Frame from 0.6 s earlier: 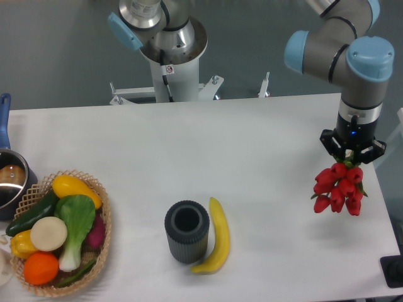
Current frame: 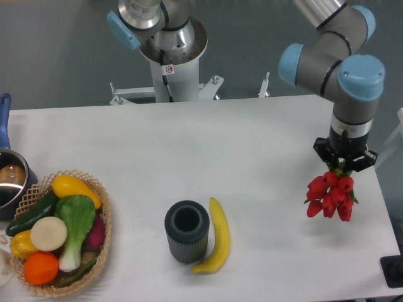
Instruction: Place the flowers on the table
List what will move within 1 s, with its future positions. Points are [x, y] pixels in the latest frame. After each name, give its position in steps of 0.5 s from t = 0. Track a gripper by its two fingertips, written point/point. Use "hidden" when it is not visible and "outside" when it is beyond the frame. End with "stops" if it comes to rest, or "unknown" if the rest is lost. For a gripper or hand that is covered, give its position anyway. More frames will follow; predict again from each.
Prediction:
red tulip bouquet: [331, 193] [312, 207] [302, 215]
black robot gripper: [334, 169]/[349, 171] [316, 181]/[331, 184] [303, 180]/[342, 193]

